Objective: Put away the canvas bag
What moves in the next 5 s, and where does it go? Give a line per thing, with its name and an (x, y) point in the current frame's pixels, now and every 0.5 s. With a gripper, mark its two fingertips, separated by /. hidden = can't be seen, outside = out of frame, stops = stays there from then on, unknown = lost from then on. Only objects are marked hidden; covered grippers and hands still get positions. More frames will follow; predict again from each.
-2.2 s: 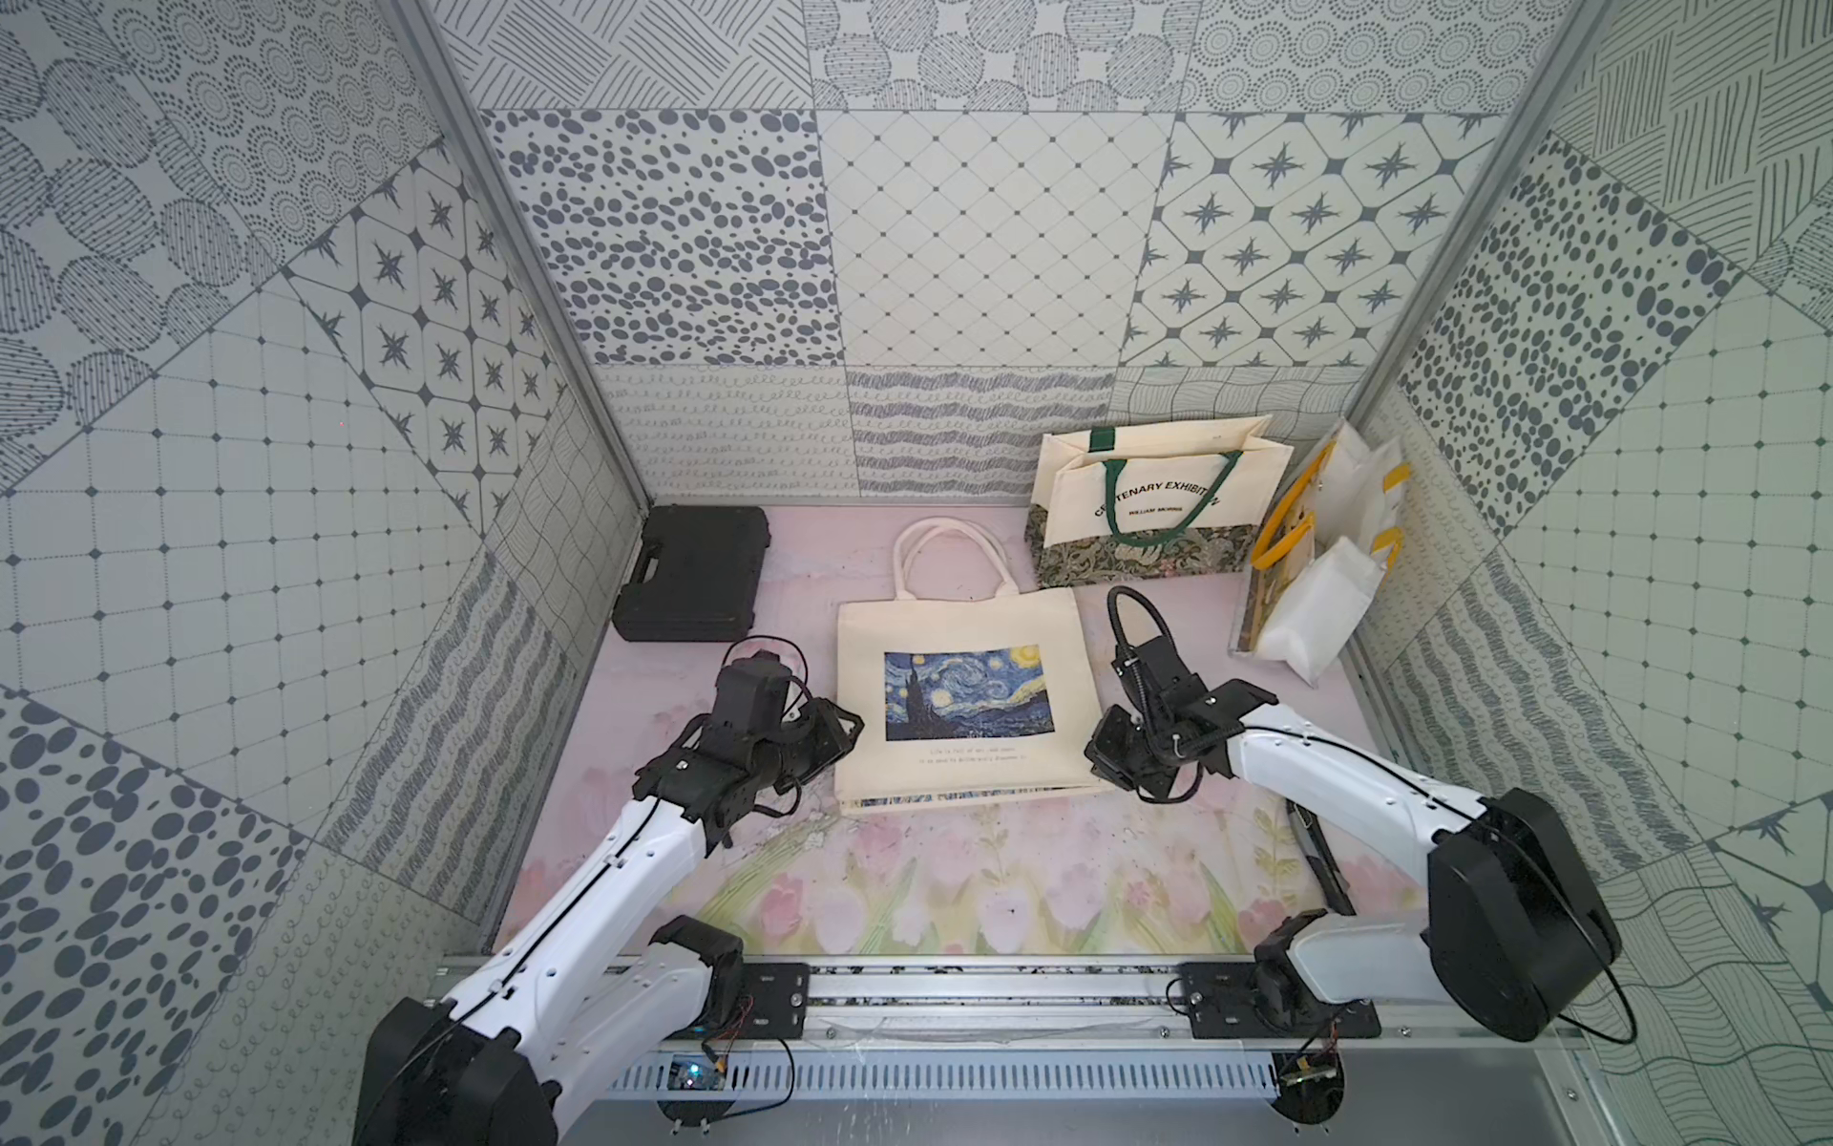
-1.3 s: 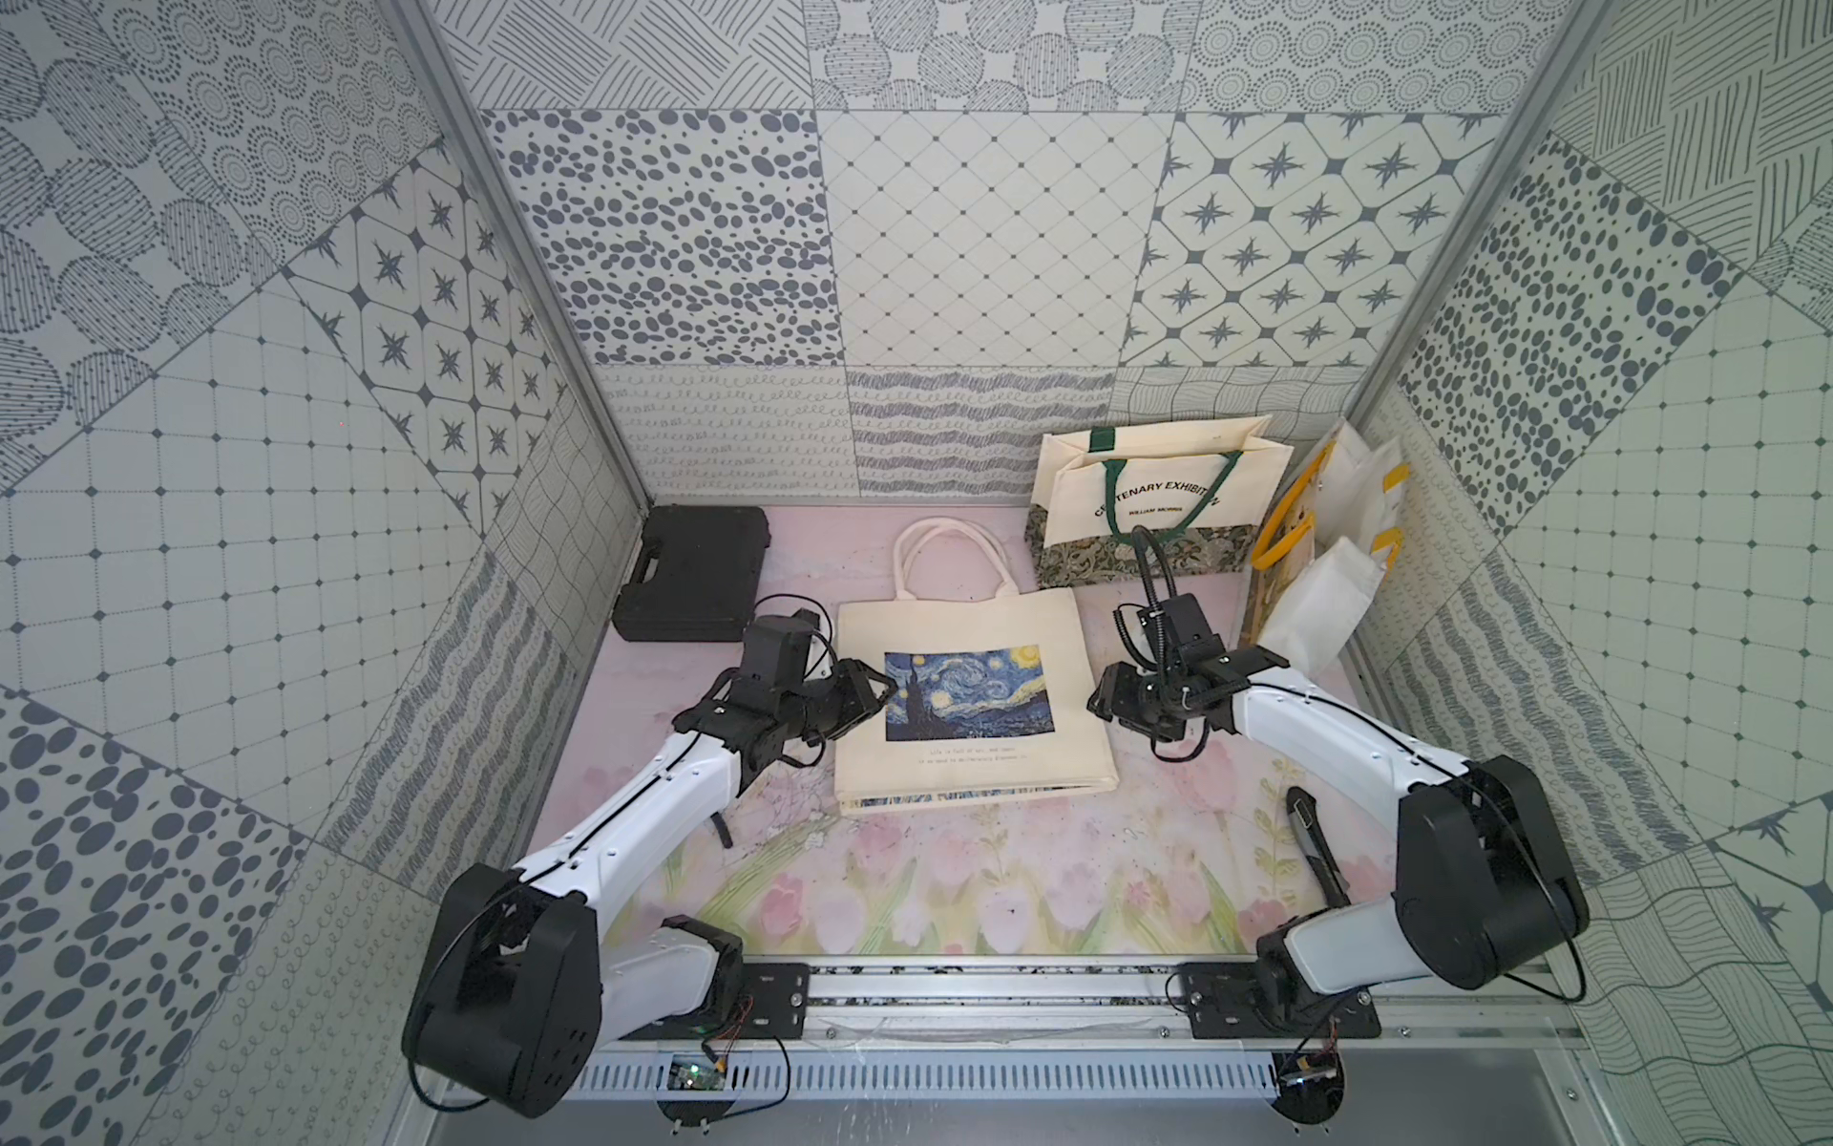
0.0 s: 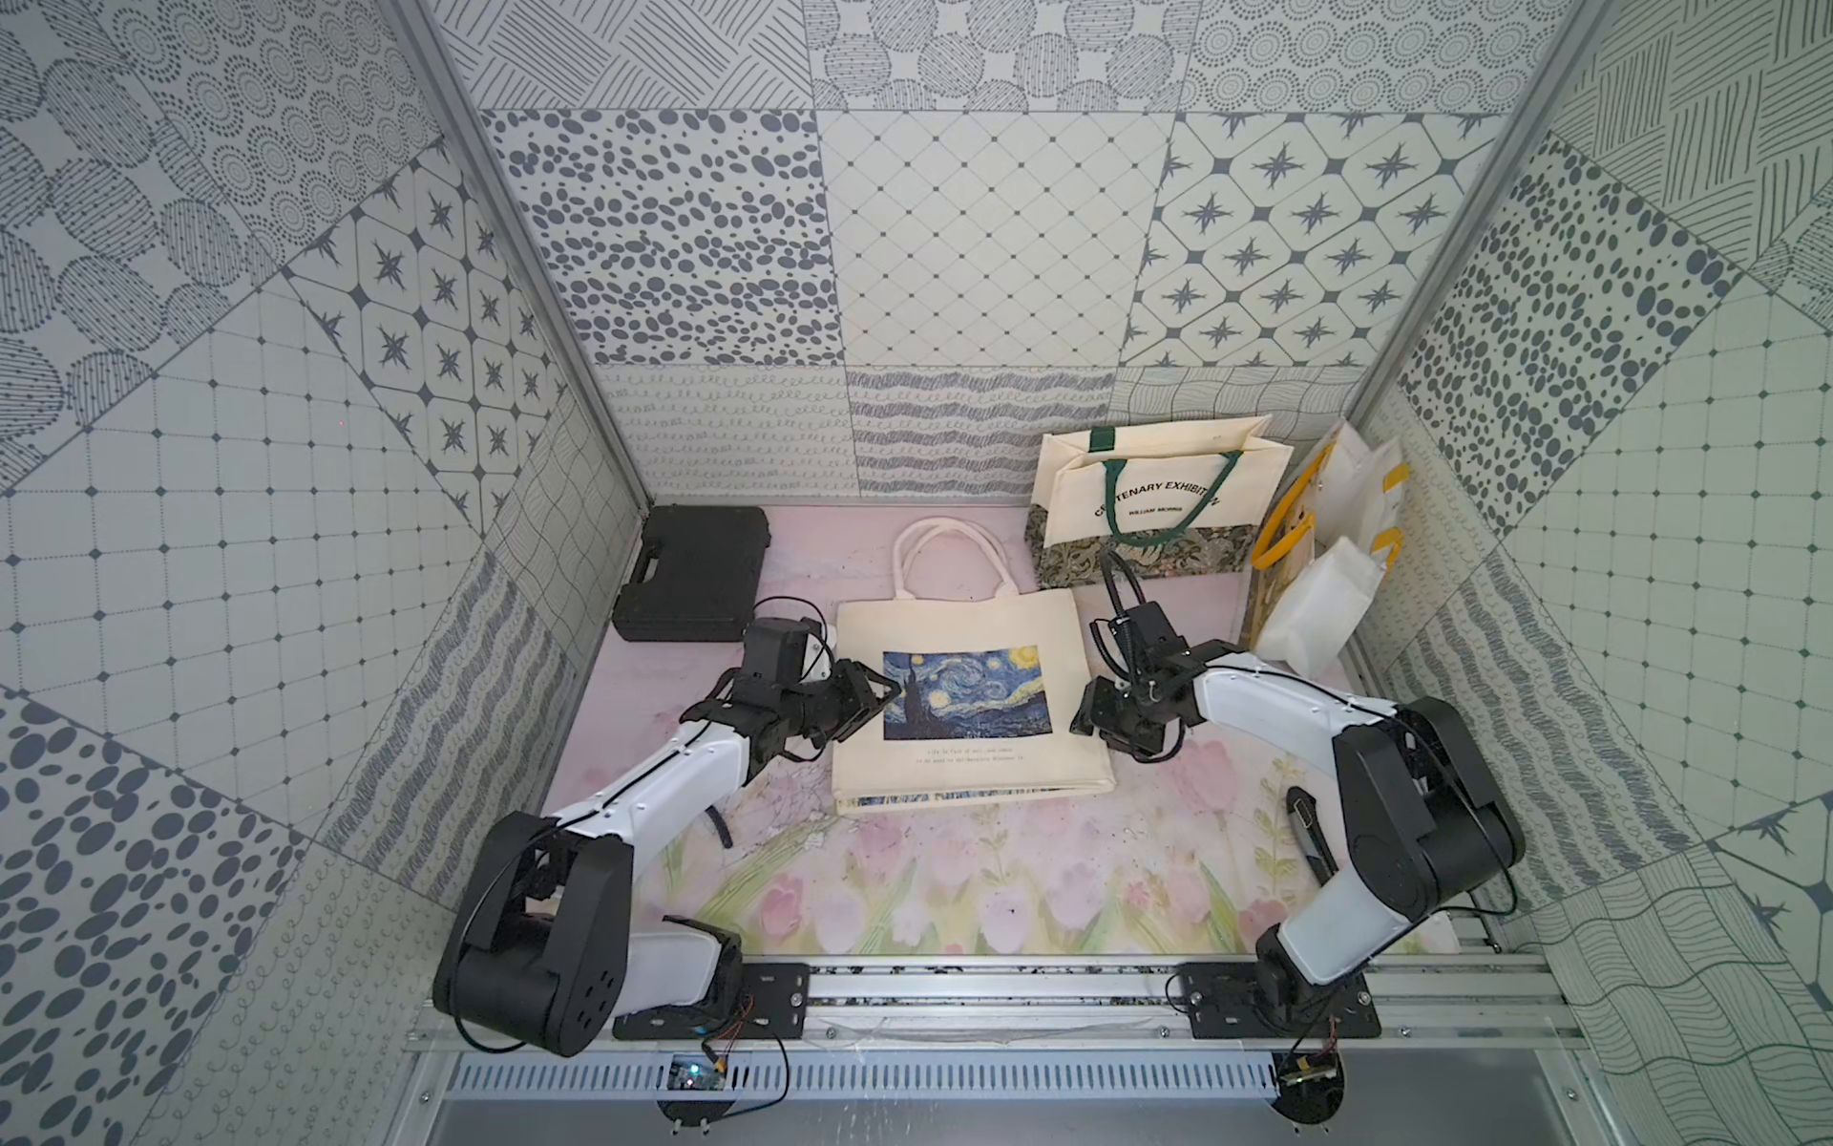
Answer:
robot's right gripper: (1071, 728)/(1103, 742) (1059, 728)/(1090, 743) (1069, 707)/(1101, 721) (1089, 536)/(1118, 563) (1112, 493)/(1125, 524) (1141, 425)/(1149, 458) (1143, 426)/(1150, 455) (1136, 436)/(1143, 464) (1142, 438)/(1148, 467) (1144, 454)/(1149, 482) (1138, 470)/(1138, 471)

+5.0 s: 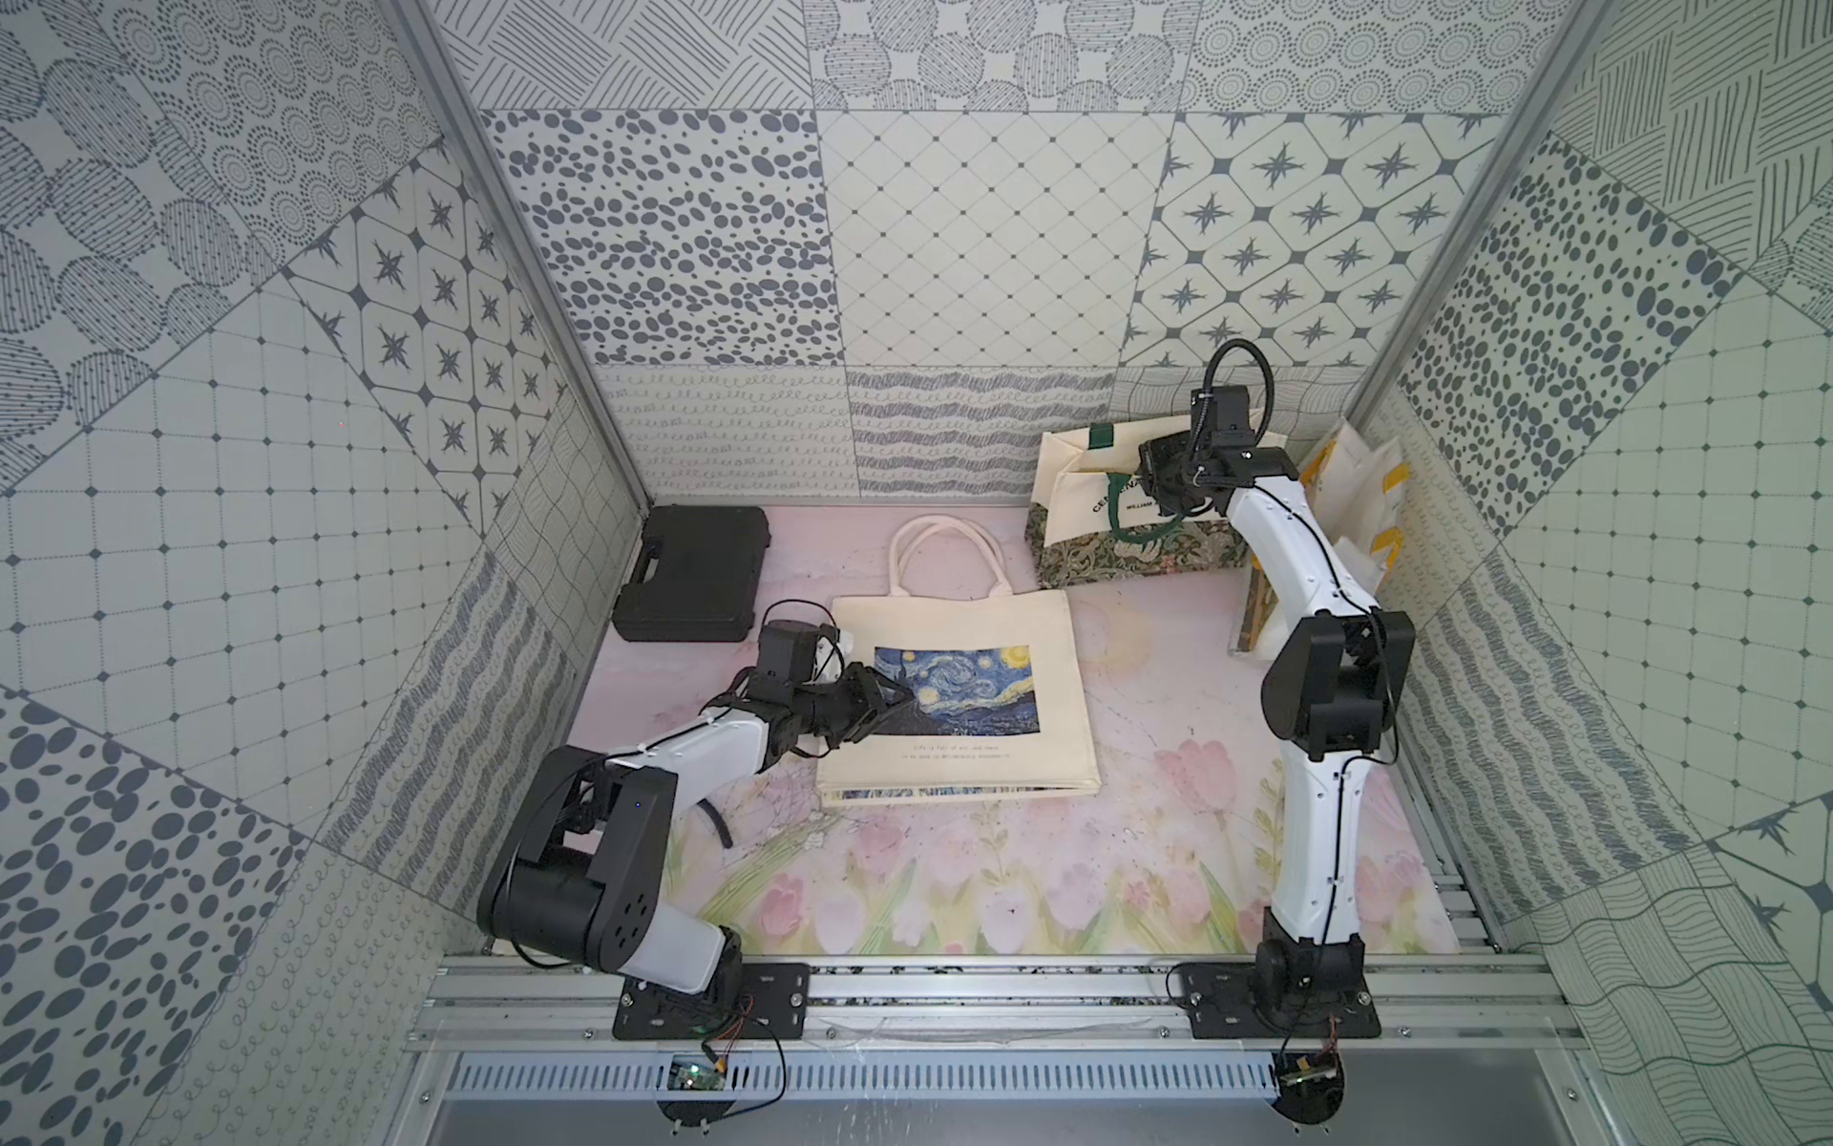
canvas bag with green handles and floral band: (1149, 501) (1118, 531) (1088, 562) (1089, 677) (1093, 688) (1098, 706) (1102, 724) stops
robot's left gripper: (900, 710)/(913, 696) (899, 707)/(912, 693) (897, 686)/(916, 677) (896, 696)/(924, 695) (928, 704)/(957, 707) (952, 688)/(980, 695) (965, 684)/(990, 693) (962, 726)/(987, 745) (972, 721)/(1000, 759) (997, 712)/(1016, 760) (1021, 732)/(1040, 787)
robot's right gripper: (1138, 470)/(1138, 471) (1132, 421)/(1133, 422) (1094, 529)/(1095, 530) (1097, 657)/(1098, 658) (1081, 647)/(1100, 659) (1072, 710)/(1088, 719) (1058, 734)/(1070, 739) (1062, 713)/(1063, 713) stops

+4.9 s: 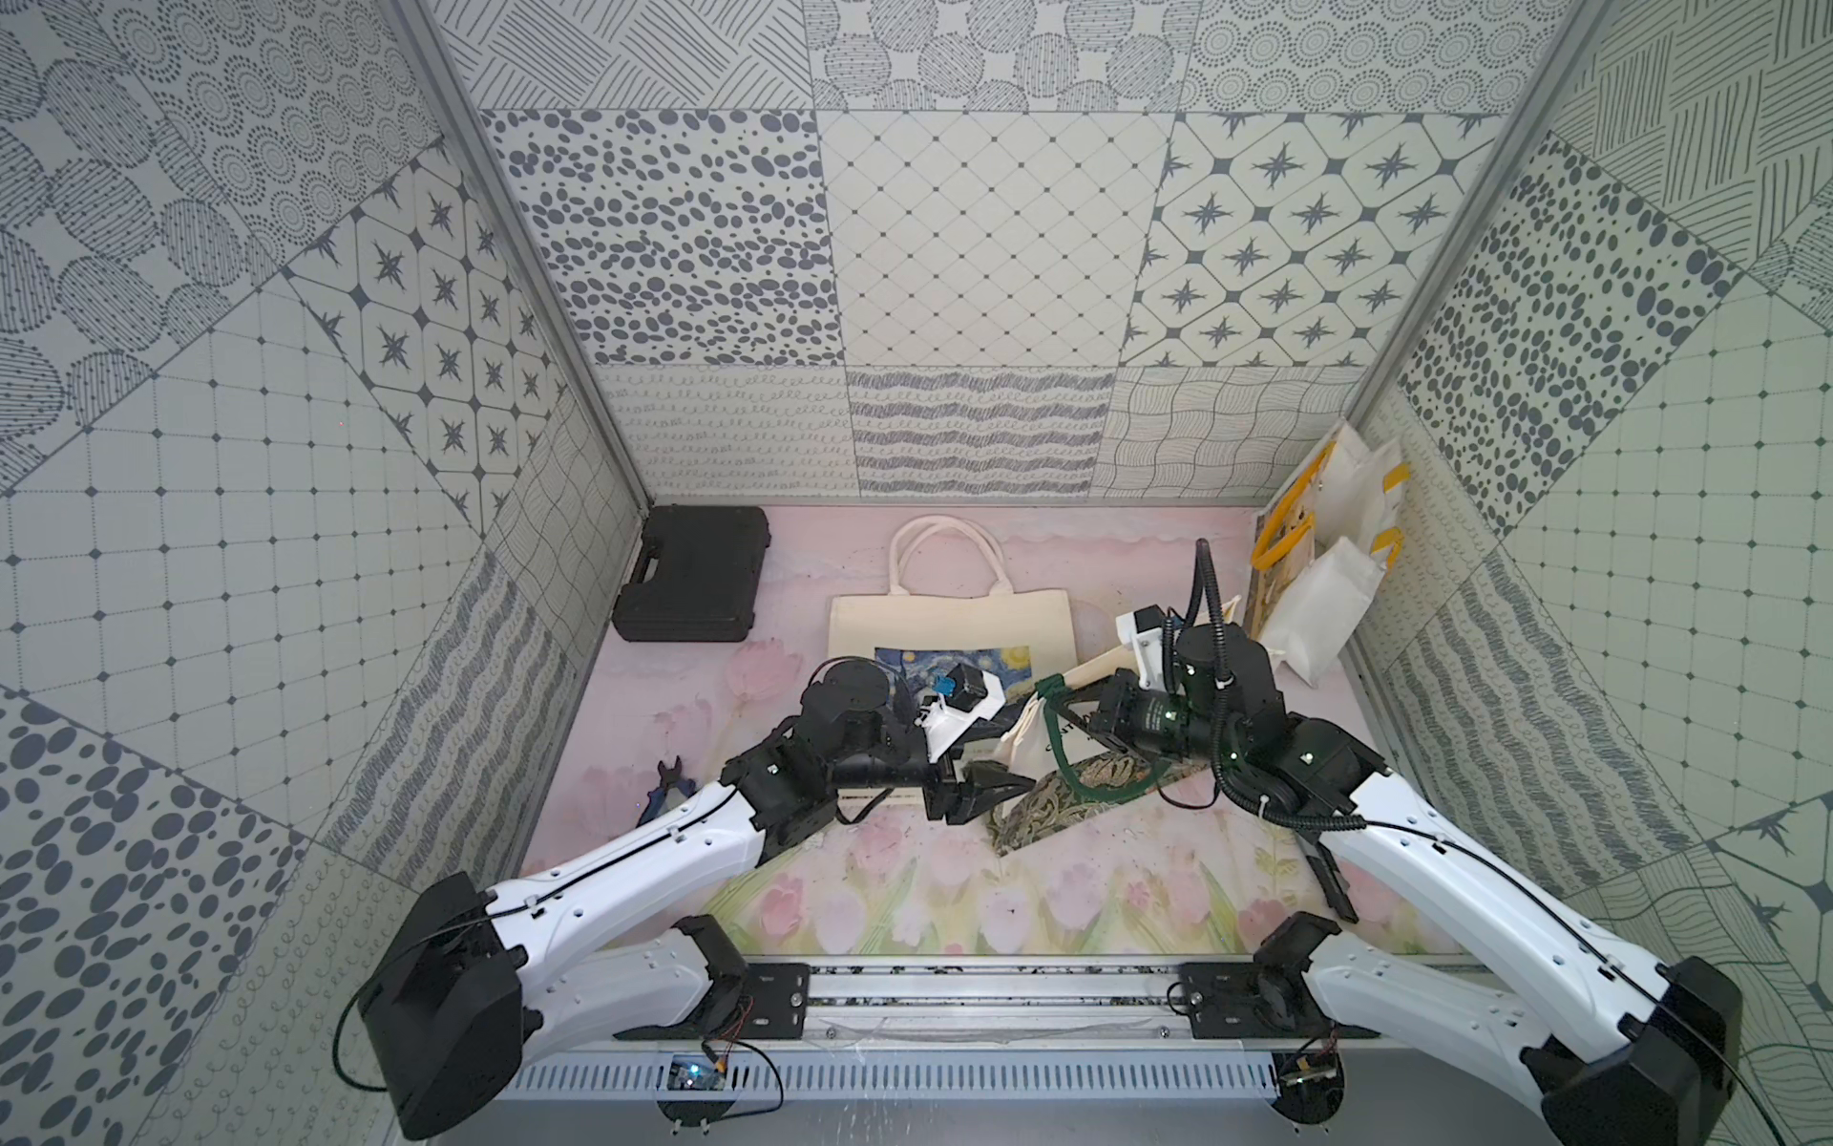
robot's left gripper: (1017, 729)/(1033, 784) (1003, 721)/(1032, 773) (993, 738)/(994, 741) (977, 712)/(979, 715) (1011, 726)/(1012, 729) (997, 718)/(997, 721) (991, 719)/(992, 722) (988, 714)/(991, 726) (994, 693)/(1000, 714) (1001, 694)/(1003, 702) (1005, 694)/(1007, 698)
robot's right gripper: (1053, 702)/(1054, 702) (1055, 701)/(1055, 702) (1053, 706)/(1064, 713) (1068, 688)/(1085, 670) (1051, 659)/(1055, 624) (1031, 674)/(1025, 641) (1014, 687)/(1011, 662) (1012, 688)/(1012, 685) (1025, 661)/(1025, 658) (1048, 615)/(1048, 613) (1060, 595)/(1061, 592)

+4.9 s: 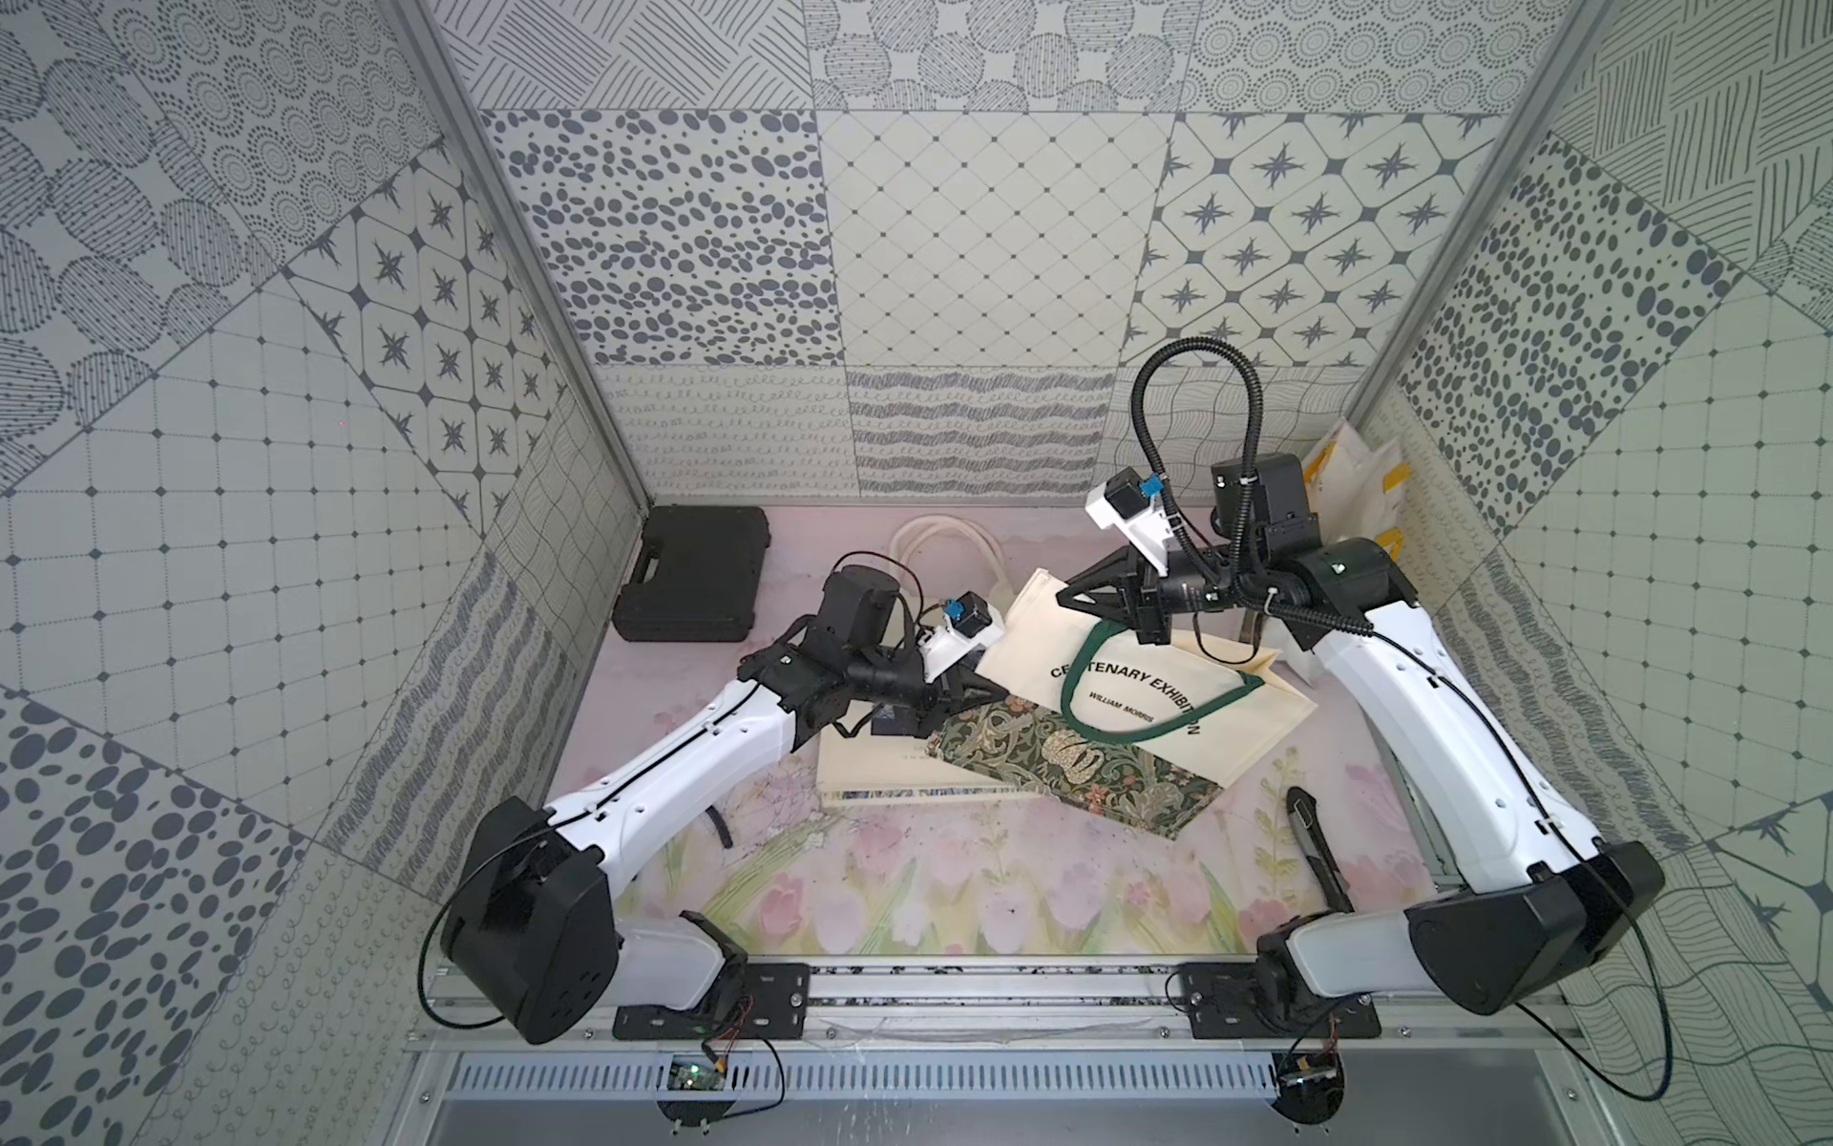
canvas bag with green handles and floral band: (1123, 705) (1134, 688) (1143, 693) (1123, 717) (1114, 733) (1100, 731) (1051, 719) (1021, 715) (999, 711) (981, 715) (964, 719)
robot's left gripper: (1005, 694)/(1006, 697) (1002, 706)/(1004, 711) (997, 716)/(998, 720) (995, 689)/(1007, 723) (1011, 662)/(1021, 699) (1023, 669)/(1024, 673) (974, 658)/(973, 662) (938, 641)/(938, 645) (927, 632)/(928, 636) (902, 633)/(903, 637) (896, 636)/(898, 639)
robot's right gripper: (1060, 595)/(1060, 593) (1079, 570)/(1080, 567) (1089, 569)/(1090, 566) (1057, 614)/(1058, 610) (1028, 647)/(1029, 644) (1013, 648)/(1014, 641) (1014, 659)/(1019, 631) (1038, 671)/(1042, 650) (1053, 706)/(1057, 688) (1058, 736)/(1062, 718) (1055, 760)/(1058, 738)

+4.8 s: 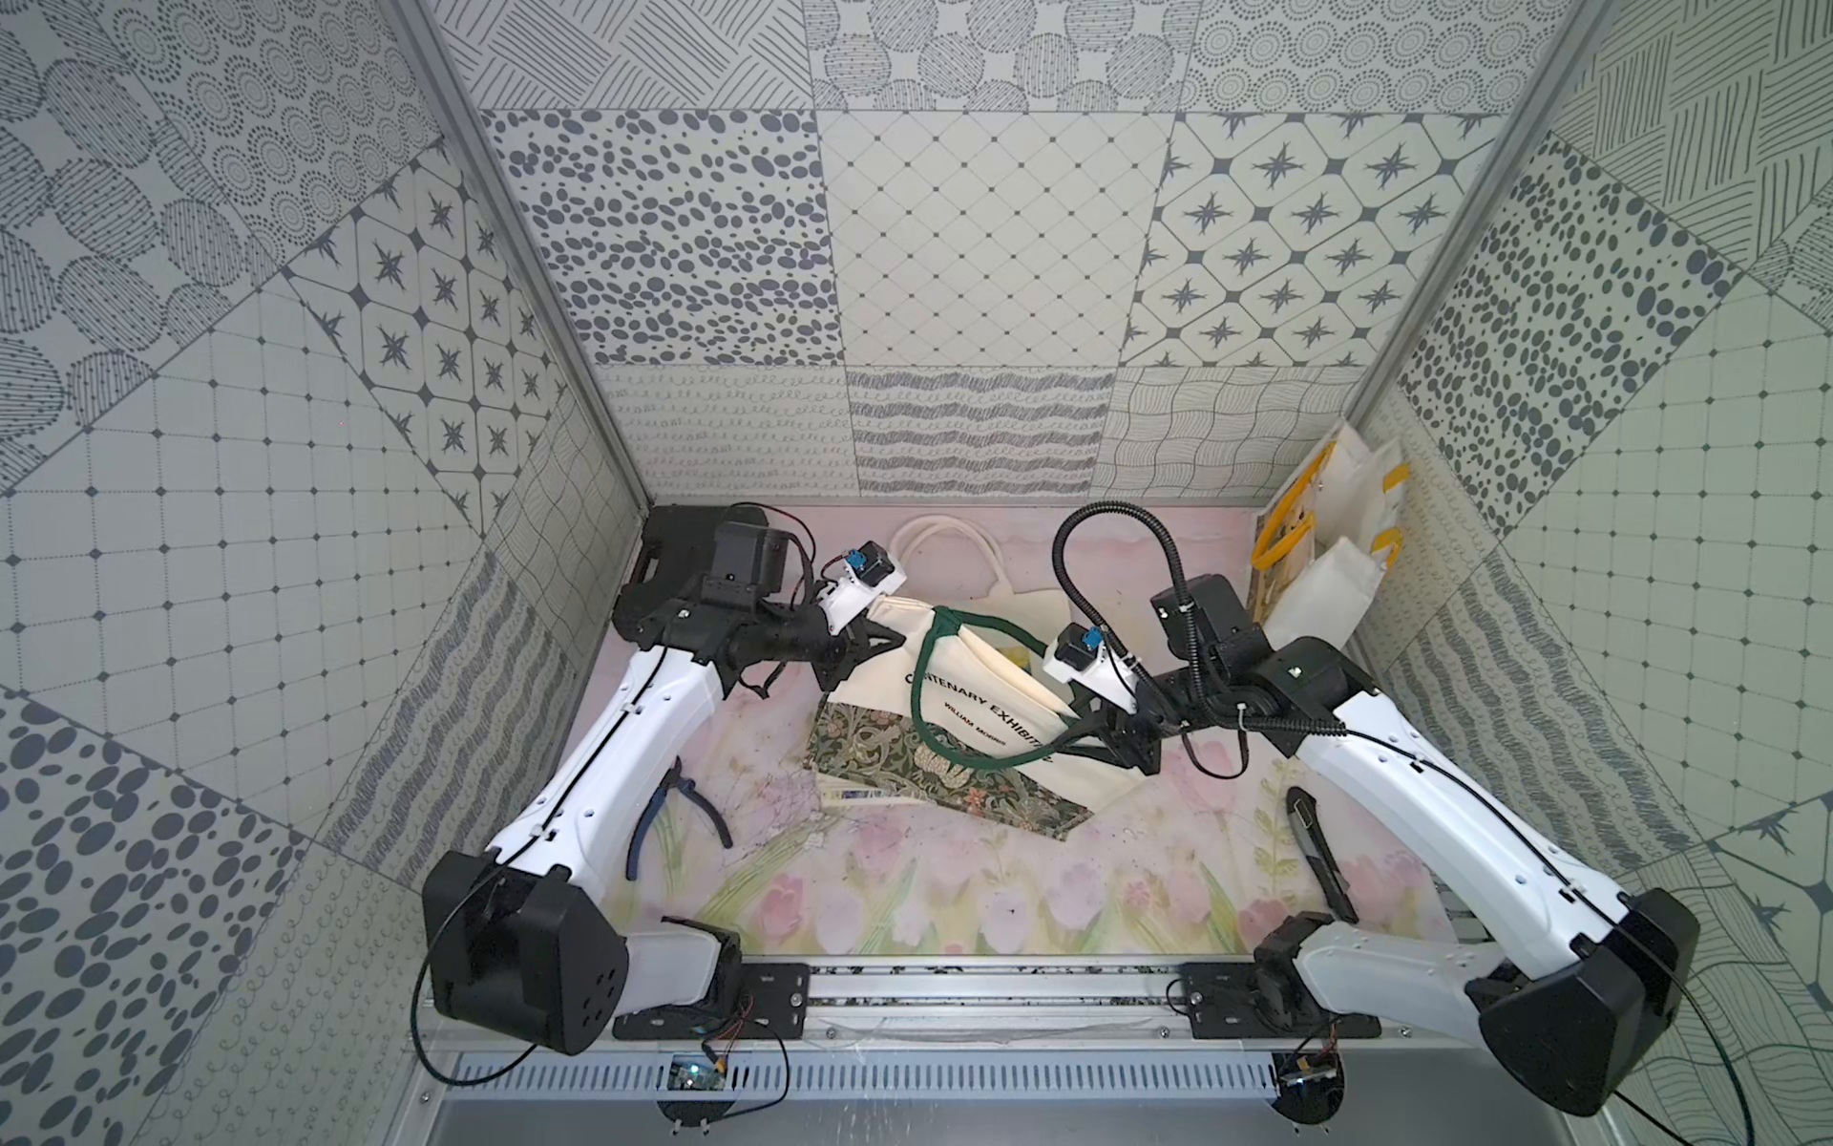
canvas bag with green handles and floral band: (974, 719) (953, 719) (937, 712) (931, 708) (931, 708) (931, 708) (931, 709) (928, 685) (925, 642) (954, 610) (962, 645)
robot's left gripper: (897, 635)/(899, 638) (886, 632)/(888, 636) (866, 613)/(869, 617) (865, 610)/(867, 614) (864, 611)/(867, 615) (865, 611)/(867, 615) (865, 611)/(868, 615) (838, 577)/(857, 595) (823, 564)/(858, 584) (790, 566)/(832, 584) (897, 628)/(930, 665)
robot's right gripper: (1057, 750)/(1060, 730) (1071, 767)/(1078, 743) (1071, 799)/(1077, 778) (1058, 771)/(1073, 729) (1053, 728)/(1074, 682) (1034, 763)/(1049, 717) (1034, 728)/(1036, 724) (1028, 705)/(1031, 702) (976, 671)/(978, 673) (1018, 620)/(1019, 623) (1018, 635)/(1019, 638)

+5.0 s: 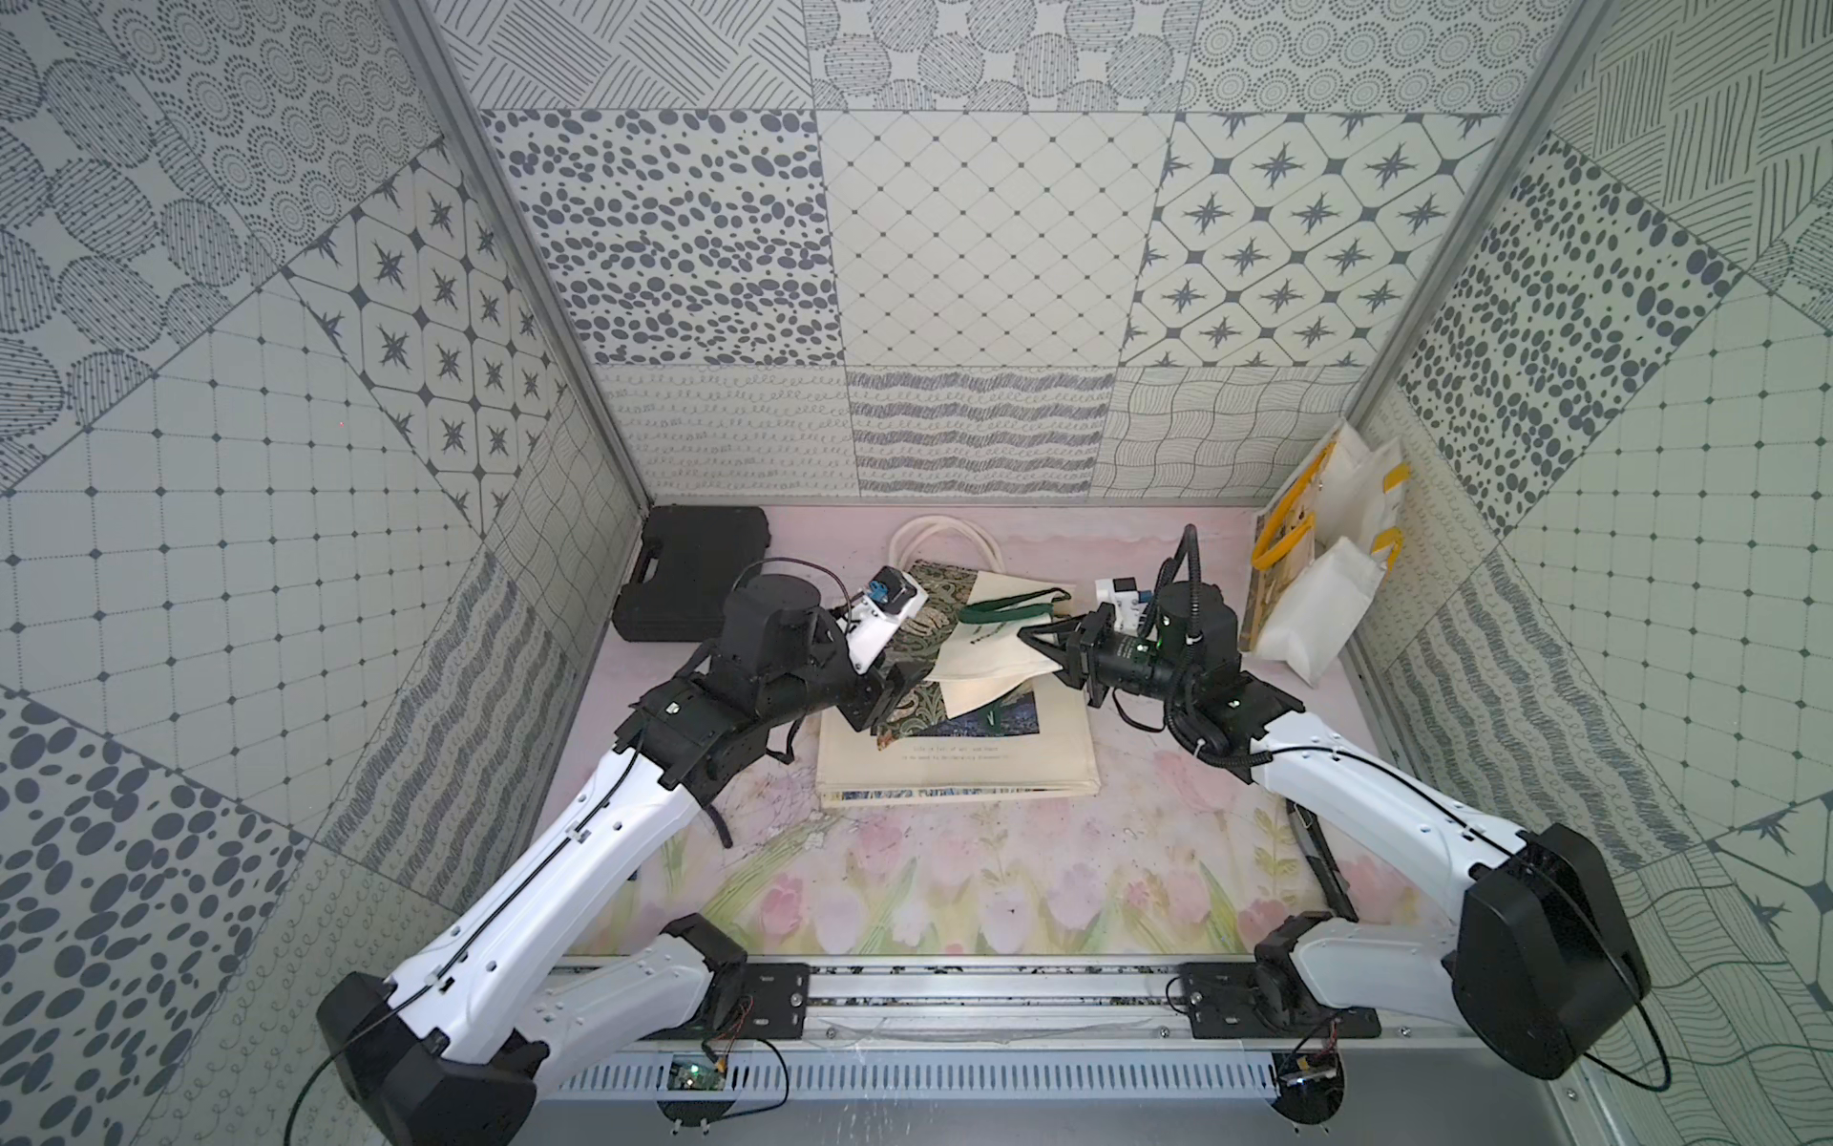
canvas bag with green handles and floral band: (962, 645) (954, 647) (947, 647) (947, 645) (971, 635) (994, 629) (1006, 627) (998, 623) (968, 637) (965, 668) (967, 669)
robot's left gripper: (897, 628)/(930, 665) (1003, 676)/(1021, 734) (1021, 659)/(1026, 672) (991, 639)/(1009, 680) (970, 640)/(982, 661) (961, 654)/(967, 665) (942, 658)/(957, 683) (936, 654)/(939, 659) (916, 636)/(920, 645) (950, 727)/(953, 735) (988, 744)/(990, 751)
robot's right gripper: (1018, 635)/(1019, 638) (1007, 643)/(1008, 647) (1009, 643)/(1009, 647) (1020, 628)/(1020, 632) (1050, 611)/(1050, 615) (1074, 603)/(1073, 607) (1082, 600)/(1081, 605) (1079, 603)/(1079, 607) (1050, 620)/(1051, 623) (1062, 628)/(1075, 650) (1125, 648)/(1139, 673)

